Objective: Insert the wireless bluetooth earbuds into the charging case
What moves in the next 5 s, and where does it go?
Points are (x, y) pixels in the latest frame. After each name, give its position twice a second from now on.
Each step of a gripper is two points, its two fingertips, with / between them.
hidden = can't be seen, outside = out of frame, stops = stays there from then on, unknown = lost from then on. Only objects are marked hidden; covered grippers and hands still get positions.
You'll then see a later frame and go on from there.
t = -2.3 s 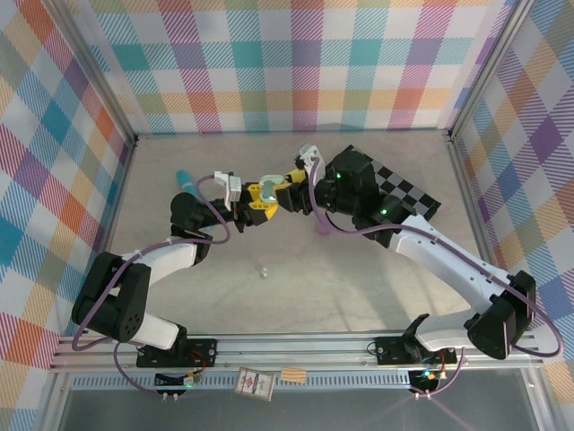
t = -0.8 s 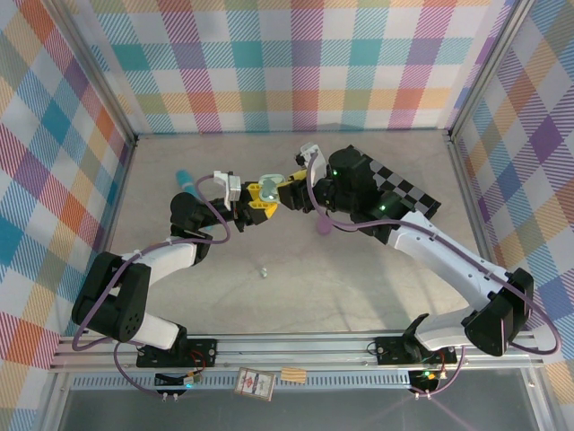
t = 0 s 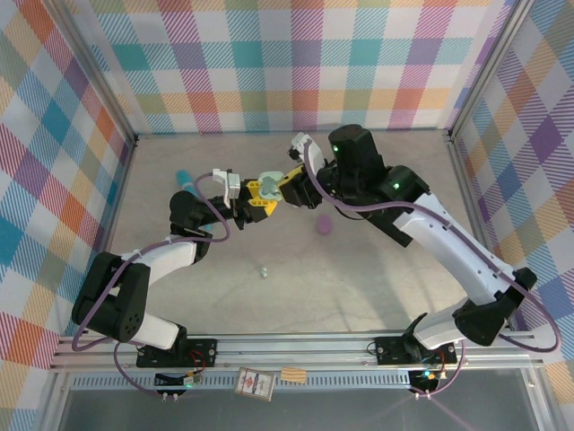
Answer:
mint green charging case: (270, 185) (269, 184) (268, 183) (267, 184) (267, 184) (266, 183) (262, 180) (255, 174) (248, 169) (242, 166) (236, 163)
mint green earbud: (274, 190) (272, 190) (269, 190) hidden hidden hidden hidden hidden (254, 172) (248, 170) (243, 167)
robot's left gripper: (274, 189)/(276, 199) (273, 189)/(275, 199) (273, 189)/(275, 199) (273, 189)/(275, 200) (273, 189)/(275, 200) (273, 189)/(275, 199) (273, 188)/(274, 199) (267, 184)/(269, 194) (249, 173)/(254, 182) (239, 167)/(244, 174) (234, 165)/(240, 173)
robot's right gripper: (279, 187)/(285, 181) (269, 191)/(275, 183) (267, 191)/(274, 181) (267, 191)/(272, 184) (271, 189)/(275, 184) (271, 188)/(275, 184) (271, 191)/(279, 183) (283, 197)/(295, 185) (286, 247)/(299, 242) (264, 278)/(272, 274) (263, 274)/(270, 270)

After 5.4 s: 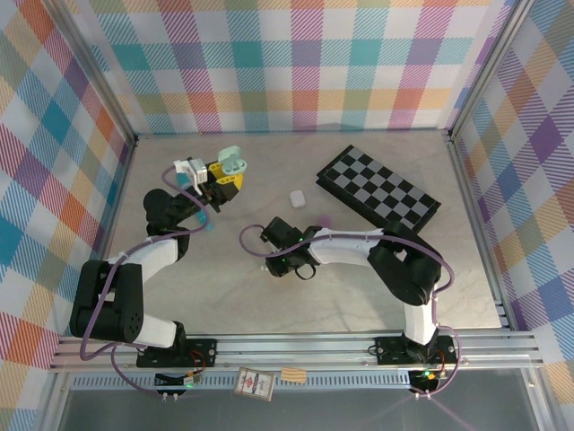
mint green charging case: (231, 161) (230, 160) (230, 160) (230, 160) (230, 160) (230, 160) (230, 162) (231, 164) (251, 180) (271, 196) (285, 207)
mint green earbud: (239, 164) (237, 164) (236, 163) (236, 163) (236, 163) (236, 163) (236, 166) (237, 168) (255, 185) (274, 202) (288, 213)
mint green earbud: (265, 268) (265, 268) (265, 268) (265, 268) (258, 268) (257, 268) (266, 264) (274, 260) hidden hidden hidden
robot's left gripper: (234, 165)/(240, 173) (232, 164)/(238, 172) (232, 164)/(238, 172) (232, 164)/(238, 172) (231, 164)/(238, 172) (231, 164)/(238, 172) (231, 164)/(237, 172) (233, 168)/(239, 176) (259, 187)/(265, 197) (274, 202)/(278, 213) (286, 208)/(290, 219)
robot's right gripper: (273, 267)/(279, 263) (267, 252)/(278, 255) (265, 262)/(273, 267) (264, 263)/(271, 267) (257, 263)/(264, 267) (255, 265)/(262, 268) (256, 267)/(260, 269) (276, 256)/(280, 258) (300, 233)/(306, 235) (297, 214)/(302, 215) (289, 207)/(294, 208)

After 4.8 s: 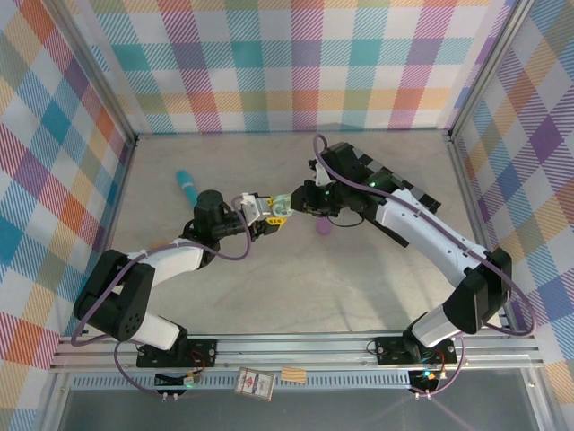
mint green charging case: (283, 206) (290, 209) (290, 209) (292, 207) (292, 205) (290, 195) (289, 194) (294, 202) (306, 225) (316, 249) (317, 251)
robot's left gripper: (282, 206)/(286, 217) (290, 208)/(293, 219) (291, 208)/(294, 219) (292, 207)/(295, 218) (292, 202)/(296, 212) (292, 193)/(296, 202) (290, 190)/(295, 200) (283, 189)/(295, 218) (274, 231)/(288, 260) (271, 233)/(285, 262) (234, 215)/(261, 234)
robot's right gripper: (292, 206)/(296, 207) (288, 208)/(293, 210) (285, 210)/(292, 212) (295, 210)/(308, 213) (296, 195)/(313, 202) (289, 193)/(298, 203) (290, 194)/(292, 197) (295, 200)/(298, 203) (307, 220)/(311, 223) (308, 249)/(313, 252) (321, 222)/(350, 224)

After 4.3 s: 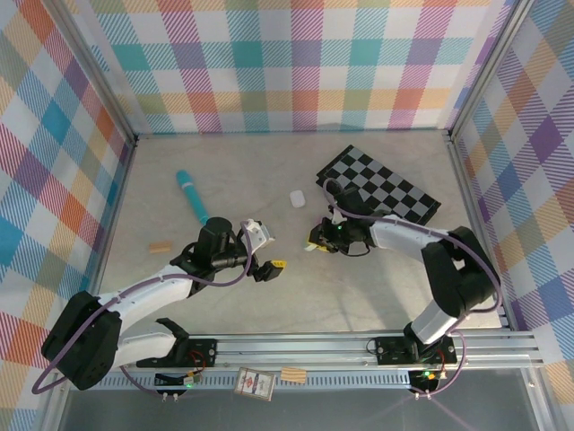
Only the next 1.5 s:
robot's left gripper: (271, 233)/(285, 262) (262, 228)/(280, 254) (195, 216)/(227, 224) (186, 214)/(217, 215)
robot's right gripper: (310, 242)/(314, 245) (309, 242)/(329, 250) (350, 210)/(382, 207) (382, 211)/(413, 212)

